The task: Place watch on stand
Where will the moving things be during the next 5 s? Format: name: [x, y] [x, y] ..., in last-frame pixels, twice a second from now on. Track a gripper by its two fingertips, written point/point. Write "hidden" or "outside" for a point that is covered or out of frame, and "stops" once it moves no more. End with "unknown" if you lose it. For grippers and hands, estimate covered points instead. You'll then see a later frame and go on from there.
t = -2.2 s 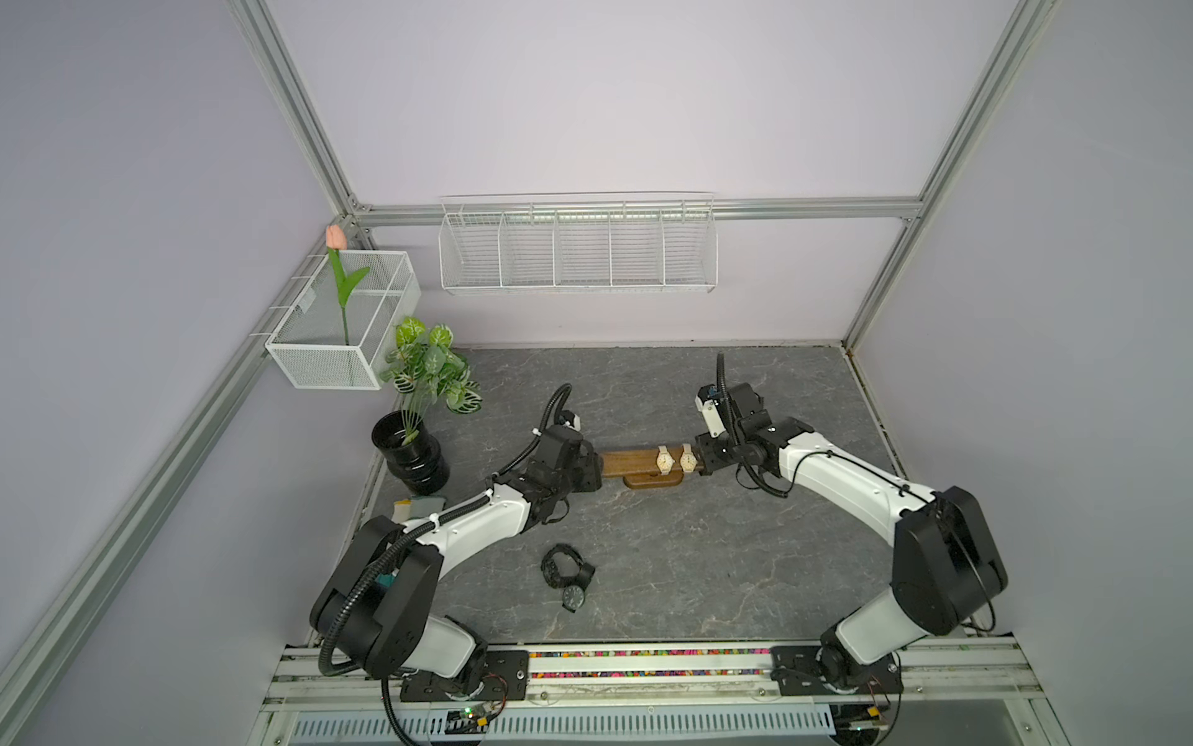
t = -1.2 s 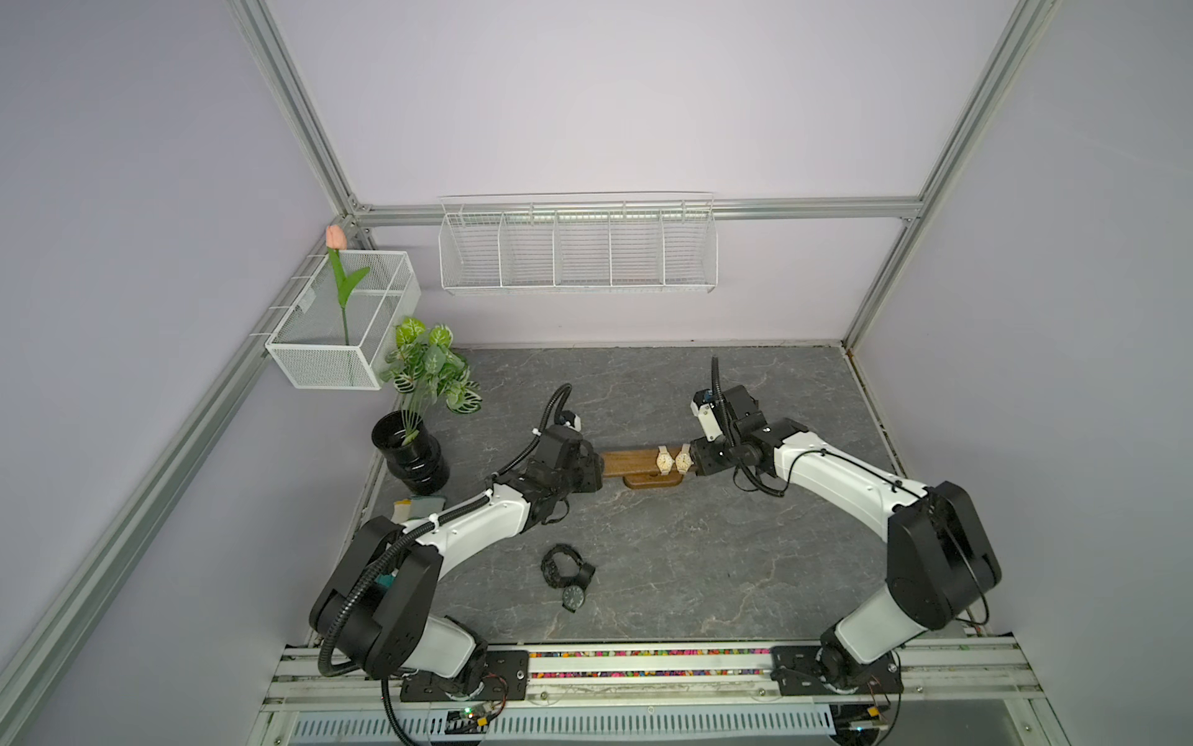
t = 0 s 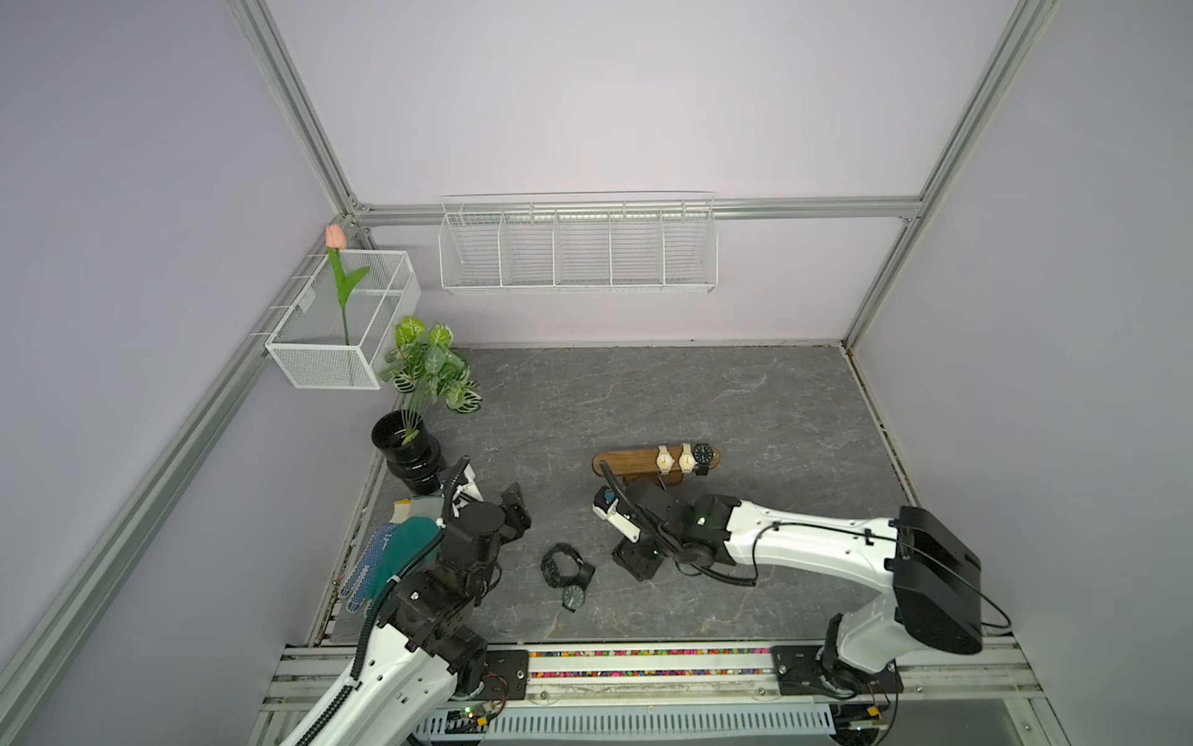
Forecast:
slim black watch: [576, 589] [576, 589] [576, 589] [576, 590] [576, 591] [575, 591] [572, 590] [583, 576] [616, 544] [637, 525] [636, 525]
robot's left gripper: [480, 502]/[517, 487] [456, 514]/[496, 494] [452, 515]/[493, 494] [449, 517]/[489, 496] [431, 524]/[473, 498] [431, 524]/[475, 499] [431, 524]/[475, 499] [438, 521]/[484, 497] [479, 503]/[522, 489] [561, 492]/[591, 491] [567, 483]/[598, 484]
robot's right gripper: [615, 560]/[633, 534] [575, 555]/[594, 528] [592, 571]/[608, 545] [606, 591]/[619, 557] [582, 591]/[584, 554] [583, 595]/[582, 564] [588, 597]/[588, 571] [594, 587]/[595, 575] [617, 555]/[621, 545] [649, 513]/[658, 503] [647, 530]/[659, 516]

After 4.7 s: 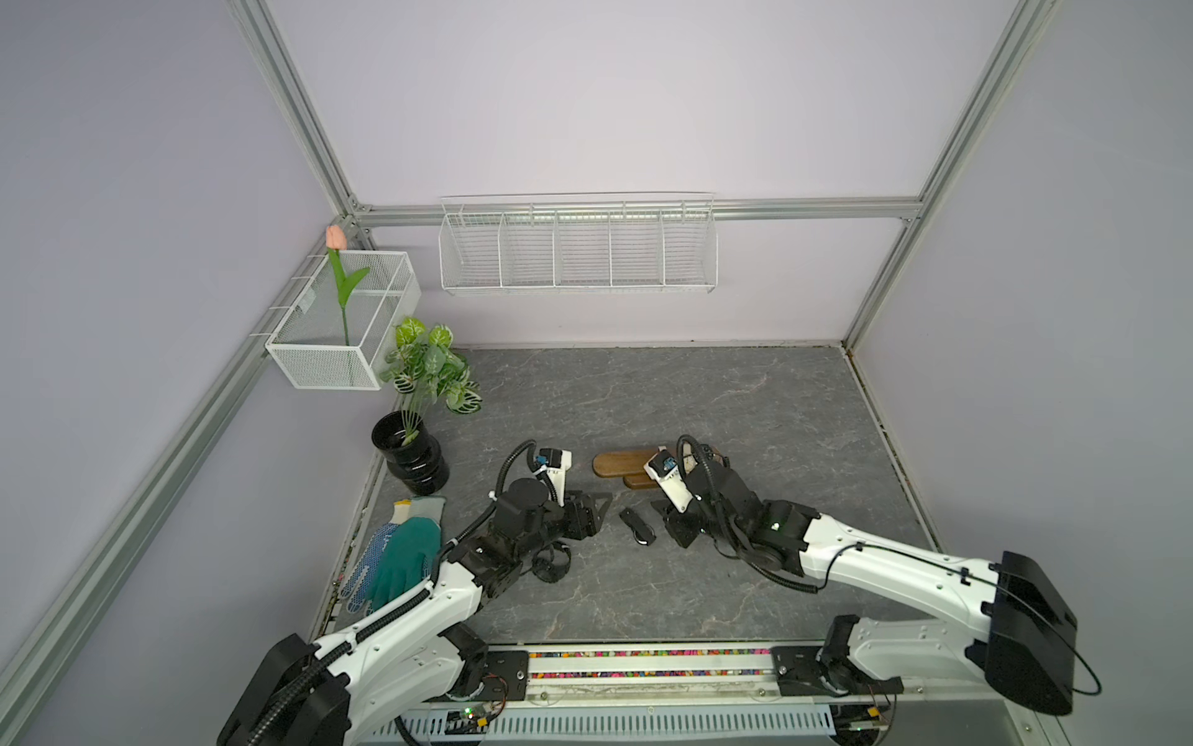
robot's left gripper: [582, 493]/[610, 496] [549, 478]/[581, 478] [540, 488]/[574, 486] [541, 489]/[574, 487] [566, 498]/[595, 502] [604, 506]/[625, 518] [629, 506]/[643, 516] [645, 509]/[646, 509] [641, 495]/[642, 496] [646, 494]/[646, 495] [653, 506]/[654, 507]
robot's right gripper: [652, 504]/[662, 494] [640, 539]/[654, 523] [627, 530]/[640, 517] [633, 529]/[641, 520] [636, 523]/[642, 518] [648, 515]/[654, 510] [651, 522]/[656, 516] [649, 523]/[655, 517] [658, 528]/[676, 504] [667, 532]/[677, 503] [653, 543]/[658, 521]

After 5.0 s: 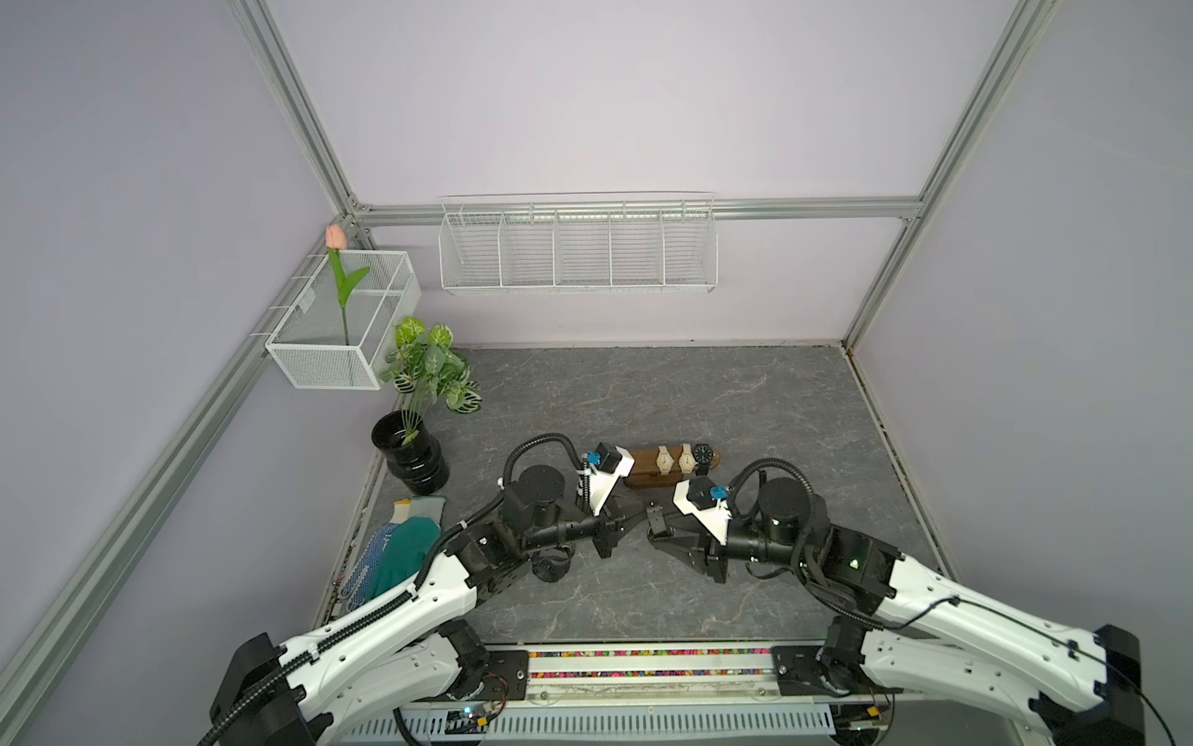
slim black watch: [658, 520] [658, 518] [661, 520] [674, 477] [690, 463] [693, 460] [690, 459] [682, 459] [678, 458] stops
robot's left gripper: [653, 506]/[654, 507] [654, 506]/[655, 507] [663, 511]/[664, 513] [623, 481]/[647, 501] [625, 484]/[649, 505] [651, 479]/[675, 505] [660, 463]/[686, 492] [660, 461]/[685, 486] stops
robot's right gripper: [653, 543]/[658, 521] [651, 535]/[652, 532] [658, 504]/[659, 502] [664, 487]/[665, 486] [679, 464]/[681, 463] [682, 454]/[683, 454] [676, 456]/[676, 456] [670, 457]/[671, 457] stops

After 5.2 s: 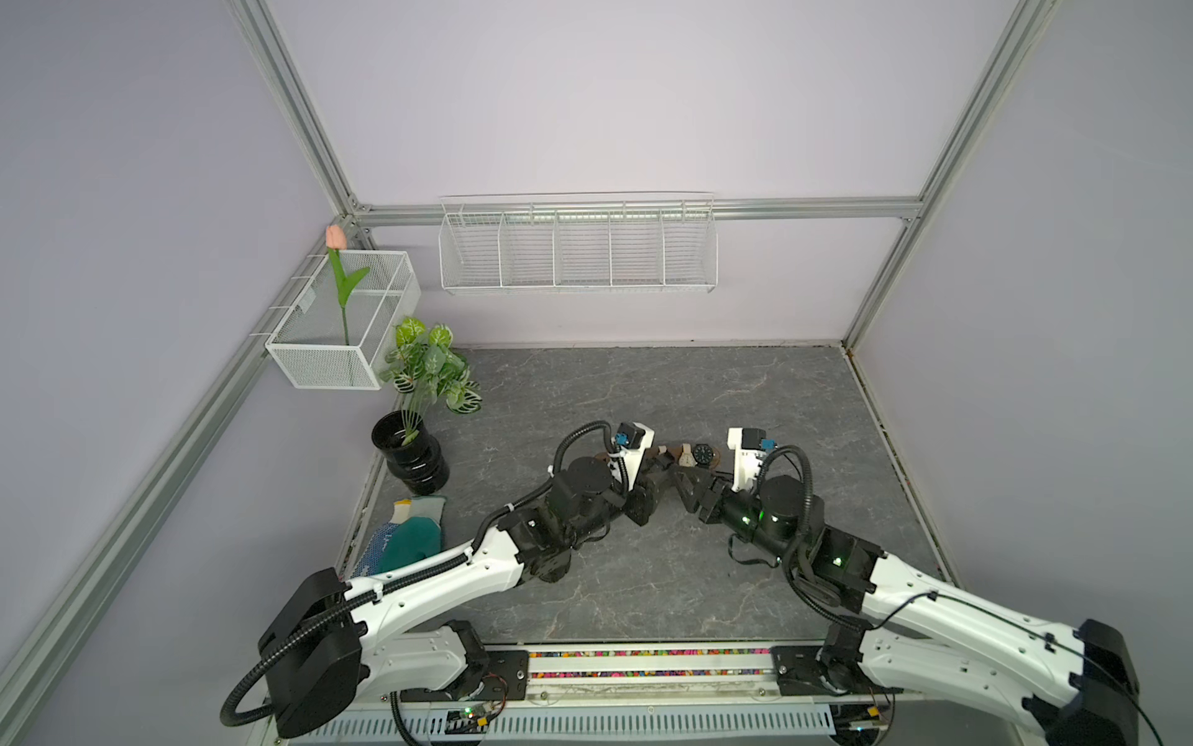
slim black watch: [664, 461] [599, 444] [585, 448] [595, 453] [603, 456] [610, 458] [616, 454] stops
robot's left gripper: [655, 461]/[673, 472] [577, 443]/[597, 444] [570, 452]/[589, 452] [575, 463]/[594, 463] [588, 469]/[606, 470] [593, 469]/[612, 470] [600, 463]/[619, 464] stops
robot's right gripper: [671, 468]/[687, 470] [723, 459]/[748, 467] [722, 465]/[744, 473] [713, 457]/[734, 465] [714, 453]/[734, 461] [710, 449]/[733, 457] [704, 452]/[729, 461] [700, 458]/[724, 465] stops

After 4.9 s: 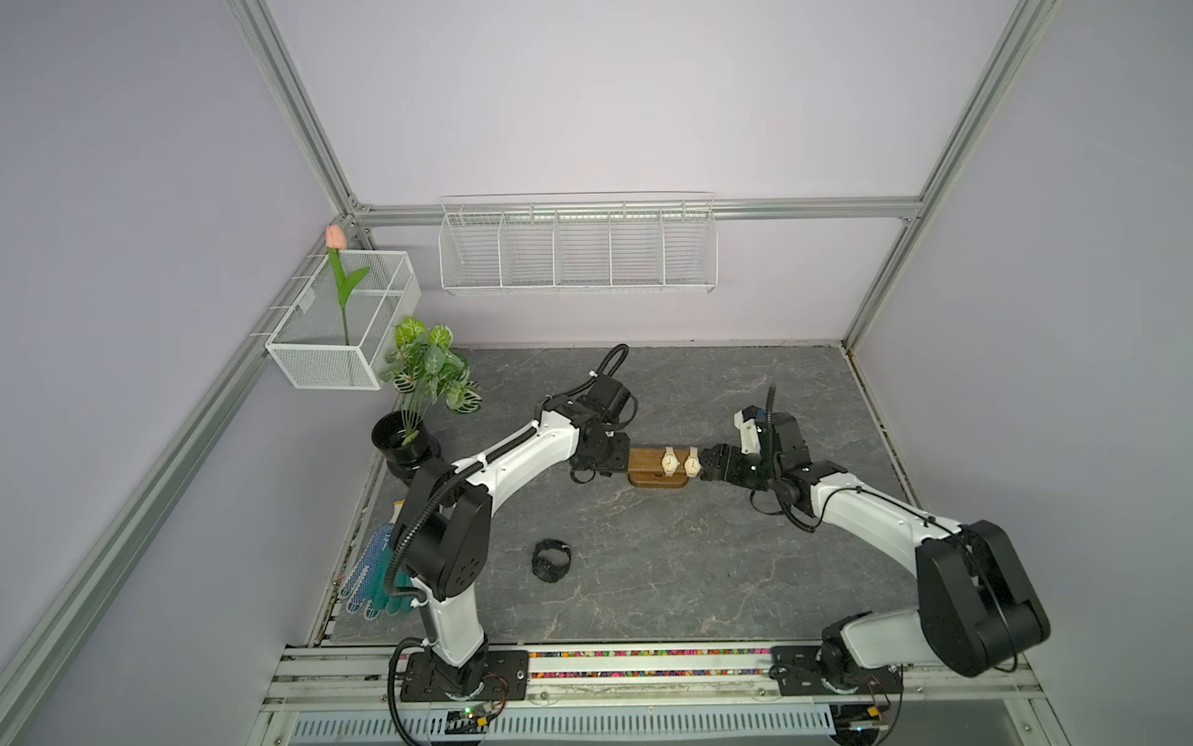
robot's left gripper: [600, 463]/[627, 464] [599, 461]/[628, 462] [596, 459]/[635, 461] [607, 456]/[641, 458] [627, 463]/[659, 467] [604, 463]/[641, 467] [497, 481]/[543, 466] [449, 506]/[494, 475] [433, 522]/[475, 488] stops
robot's right gripper: [699, 460]/[724, 467] [699, 462]/[723, 468] [694, 464]/[718, 470] [694, 464]/[718, 470] [693, 464]/[718, 470] [703, 454]/[737, 462] [675, 485]/[710, 478] [588, 540]/[623, 517] [565, 550]/[603, 523] [563, 550]/[593, 528] [562, 553]/[582, 537]

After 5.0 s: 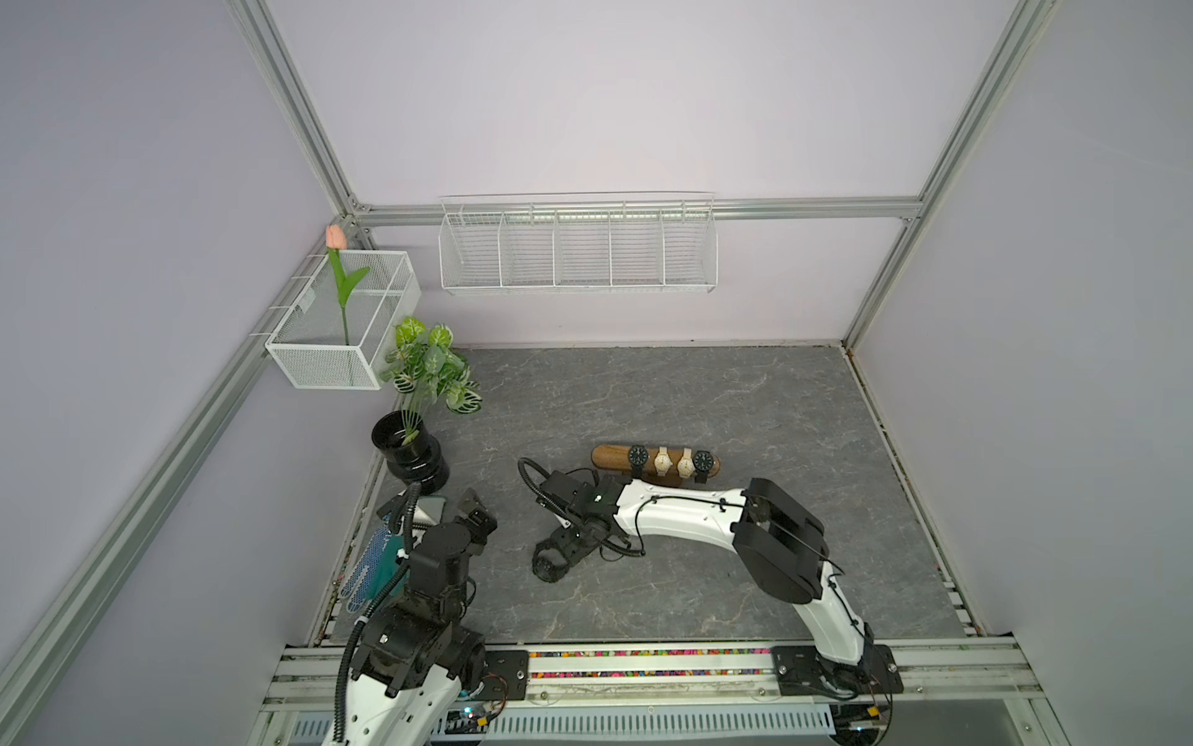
chunky black watch: [552, 559] [577, 538] [606, 496] [629, 473] [634, 466] [634, 463] [634, 463] [624, 458] [600, 447] [580, 436] [583, 444]
robot's left gripper: [429, 527]/[472, 492] [438, 522]/[480, 489] [484, 499]/[526, 477] [568, 469]/[609, 472] [605, 466]/[639, 476] [617, 468]/[641, 476] [621, 468]/[641, 475] [613, 470]/[634, 475] [582, 443]/[608, 446] [562, 441]/[588, 442] [564, 446]/[590, 448]
robot's right gripper: [562, 553]/[582, 537] [579, 549]/[584, 545] [619, 491]/[622, 490] [648, 469]/[651, 469] [650, 464]/[654, 463] [643, 464]/[647, 463] [644, 463]/[649, 461] [636, 464]/[658, 457] [675, 459]/[712, 452] [721, 463]/[759, 471] [717, 468]/[749, 477]

